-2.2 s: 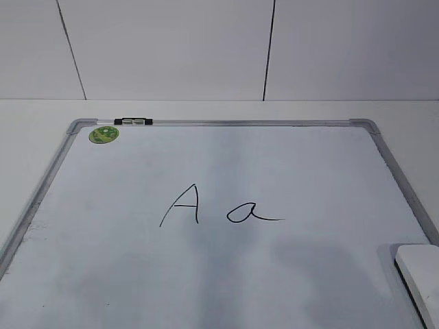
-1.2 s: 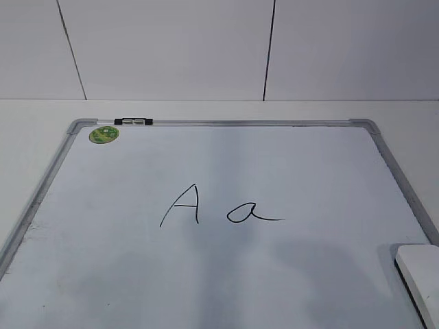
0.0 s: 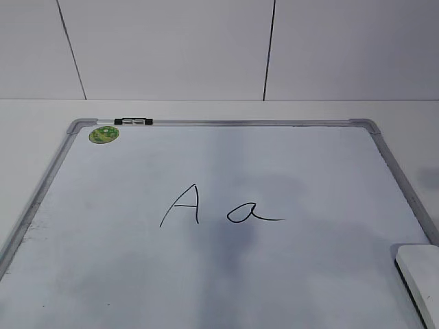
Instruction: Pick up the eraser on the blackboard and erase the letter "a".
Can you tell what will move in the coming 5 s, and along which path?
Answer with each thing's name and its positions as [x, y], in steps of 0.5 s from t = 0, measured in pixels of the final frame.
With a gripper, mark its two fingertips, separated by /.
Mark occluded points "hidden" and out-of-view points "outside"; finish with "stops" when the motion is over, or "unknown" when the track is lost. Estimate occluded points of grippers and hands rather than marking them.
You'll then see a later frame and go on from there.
right gripper: outside outside outside outside outside outside outside outside [427, 295]/[438, 291] [416, 298]/[438, 293] [413, 300]/[438, 295]

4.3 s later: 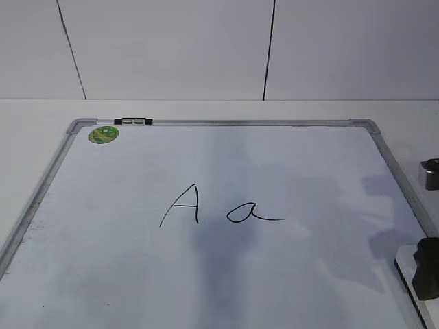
white board eraser: [437, 294] [437, 294] [437, 294] [437, 294] [437, 294] [437, 294] [437, 294] [438, 281] [438, 272] [438, 264] [438, 261]
right gripper: [420, 297]/[438, 292] [412, 300]/[438, 294] [413, 301]/[438, 295] [414, 302]/[438, 295] [414, 302]/[438, 295] [414, 302]/[438, 295] [414, 302]/[438, 295] [418, 289]/[438, 283] [426, 282]/[438, 275] [434, 276]/[438, 269] [437, 273]/[438, 266]

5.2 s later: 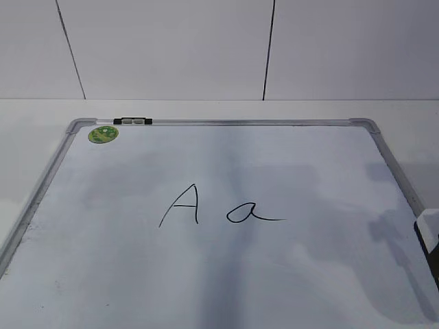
white board eraser: [438, 260] [438, 260] [438, 260] [438, 260] [438, 260] [438, 261] [438, 240] [375, 219] [309, 208] [283, 211] [262, 223]
left gripper: outside [19, 204]/[0, 205] [30, 214]/[9, 216] [29, 216]/[12, 217] [28, 218]/[15, 219] stops
right gripper: [437, 273]/[438, 266] [437, 273]/[438, 266] [437, 273]/[438, 266] [437, 273]/[438, 266] [437, 273]/[438, 266] [437, 273]/[438, 266] [421, 247]/[438, 238] [350, 221]/[392, 206] [285, 208]/[331, 192] [261, 212]/[303, 195] [238, 226]/[280, 203]

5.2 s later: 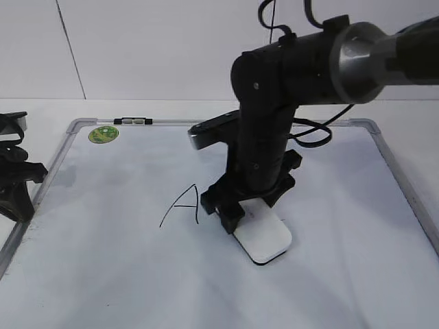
white board eraser: [254, 227] [248, 234] [253, 235] [258, 235] [266, 223] [313, 194] [383, 189] [413, 199] [409, 193] [407, 194] [404, 198]
right gripper: [230, 230]/[271, 205] [223, 237]/[264, 210] [229, 238]/[268, 211] [234, 240]/[273, 211] [243, 227]/[282, 198] [288, 196]/[332, 173] [358, 188]/[405, 173] [388, 198]/[438, 188] [385, 192]/[436, 186] [385, 185]/[437, 180] [386, 177]/[437, 172]

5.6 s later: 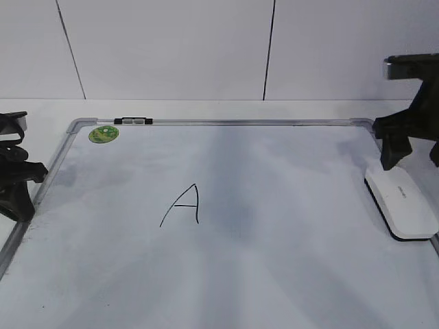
left gripper: [27, 219]/[16, 220] [16, 183]/[8, 185] [5, 148]/[0, 151] outside outside outside outside outside outside outside outside
right gripper: [387, 168]/[438, 164] [412, 155]/[438, 152] [437, 143]/[438, 139] outside outside outside outside outside outside outside outside

